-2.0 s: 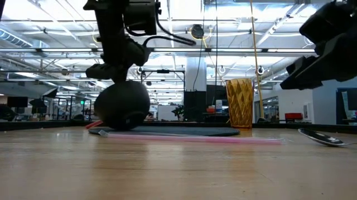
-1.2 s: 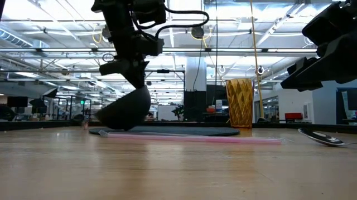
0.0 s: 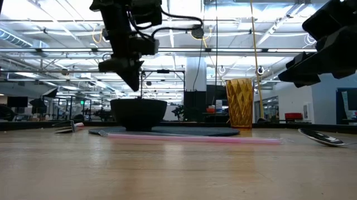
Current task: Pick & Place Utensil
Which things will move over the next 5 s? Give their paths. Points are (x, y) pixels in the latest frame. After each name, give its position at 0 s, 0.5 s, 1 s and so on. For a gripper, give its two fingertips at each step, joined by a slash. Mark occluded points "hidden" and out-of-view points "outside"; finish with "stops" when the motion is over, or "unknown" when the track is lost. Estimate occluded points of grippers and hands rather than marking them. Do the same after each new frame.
red-handled fork: (69, 127) (69, 127) (69, 127) (67, 127) (60, 127) (54, 127) (49, 126) (45, 126) (51, 119) (72, 100) (105, 80)
robot's left gripper: (136, 88)/(135, 89) (100, 66)/(100, 67) (83, 98)/(85, 98) (74, 113)/(83, 113) (75, 124)/(82, 125) (75, 125)/(79, 126) (70, 133)/(73, 134) (73, 131)/(74, 131) (78, 119)/(79, 120) (96, 94)/(97, 94) (122, 53)/(123, 53)
robot's right gripper: (289, 73)/(277, 80) (290, 61)/(276, 69) (290, 56)/(276, 64) (290, 57)/(276, 63) (290, 56)/(276, 63) (291, 56)/(276, 64) (290, 55)/(276, 62) (290, 54)/(275, 61) (290, 53)/(275, 61) (288, 50)/(274, 58) (287, 50)/(273, 57)

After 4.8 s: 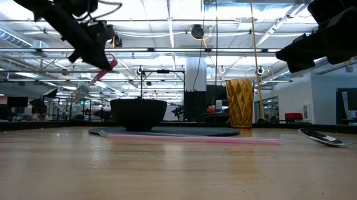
red-handled fork: (94, 81) (122, 77) (145, 76) (147, 85) (147, 90) (146, 92) (152, 99) (157, 106) stops
robot's left gripper: (110, 70)/(111, 70) (140, 41)/(141, 40) (158, 61)/(158, 61) (158, 75)/(159, 76) (156, 80)/(157, 80) (155, 81)/(157, 82) (156, 82)/(158, 82) (156, 82)/(159, 82) (156, 82)/(159, 82) (157, 56)/(158, 55) (131, 27)/(127, 24)
robot's right gripper: (288, 50)/(274, 57) (287, 50)/(273, 57) (287, 50)/(274, 58) (288, 50)/(274, 58) (288, 50)/(274, 58) (288, 49)/(274, 58) (288, 49)/(274, 58) (288, 50)/(274, 58) (288, 50)/(274, 58) (288, 51)/(274, 59) (280, 45)/(267, 54)

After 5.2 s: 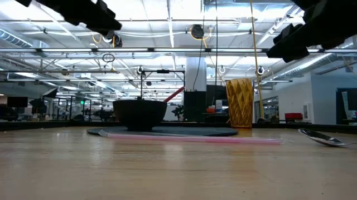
purple-handled spoon: (327, 139) (327, 139) (327, 139) (327, 139) (327, 139) (327, 139) (328, 140) (325, 141) (314, 141) (283, 124) (224, 110)
robot's left gripper: (121, 26)/(115, 23) (112, 25)/(107, 22) (110, 22)/(104, 19) (107, 18)/(101, 15) (108, 17)/(101, 14) (108, 17)/(102, 14) (108, 17)/(102, 14) (108, 17)/(102, 14) (108, 18)/(102, 14) (109, 18)/(103, 14) (112, 19)/(107, 16)
robot's right gripper: (277, 49)/(265, 58) (305, 89)/(295, 95) outside outside outside/(352, 147) outside outside outside/(353, 162) (310, 150)/(305, 149) (287, 138)/(283, 137) (204, 93)/(203, 94)

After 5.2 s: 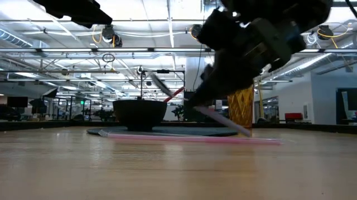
purple-handled spoon: (196, 107) (136, 112) (134, 123) (132, 134) (132, 138) (132, 138) (132, 138) (132, 138) (132, 138) (136, 138) (139, 137)
robot's left gripper: (111, 20)/(106, 17) (97, 33)/(92, 31) (91, 30)/(86, 28) (90, 30)/(85, 27) (108, 34)/(103, 30) (144, 60)/(139, 57) (162, 98)/(153, 97) (166, 123)/(162, 124) (160, 141)/(155, 142) (153, 143)/(151, 144) (153, 143)/(151, 144)
robot's right gripper: (187, 106)/(186, 107) (127, 111)/(127, 112) (125, 133)/(126, 133) (120, 121)/(122, 124) (193, 87)/(188, 91) (286, 86)/(276, 92) (294, 90)/(285, 96) (294, 89)/(284, 95) (292, 85)/(282, 91) stops

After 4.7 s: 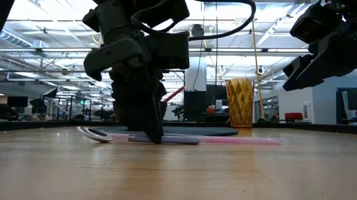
purple-handled spoon: (138, 137) (140, 137) (121, 137) (113, 136) (113, 136) (114, 136) (111, 136) (79, 136) (46, 135) (33, 135) (33, 135)
robot's left gripper: (153, 143)/(151, 144) (147, 146)/(144, 146) (125, 138)/(116, 137) (156, 129)/(149, 127) (163, 140)/(158, 138) (158, 153)/(154, 154) (155, 161)/(152, 163) (159, 157)/(158, 157) (144, 123)/(141, 124) (88, 99)/(84, 100) (36, 132)/(29, 133)

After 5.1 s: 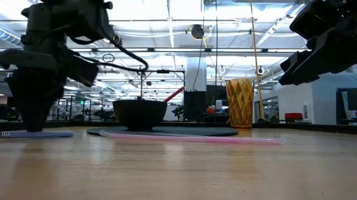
purple-handled spoon: (33, 135) (33, 135) (33, 135) (32, 134) (32, 134) (34, 134) (38, 134) (42, 132) (45, 128) (48, 122) (51, 118)
robot's left gripper: (36, 132)/(29, 132) (18, 133)/(10, 133) (7, 149)/(4, 148) (18, 148)/(17, 149) (25, 146)/(25, 147) (27, 145)/(27, 146) (35, 139)/(34, 140) (45, 134)/(45, 135) (46, 130)/(45, 131) (58, 122)/(58, 123) (68, 112)/(68, 113)
robot's right gripper: (287, 78)/(277, 84) (287, 77)/(276, 83) (286, 76)/(276, 82) (286, 76)/(276, 82) (286, 77)/(276, 82) (286, 77)/(276, 82) (286, 77)/(276, 82) (286, 77)/(276, 82) (285, 77)/(275, 82) (284, 73)/(274, 80) (281, 74)/(272, 80)

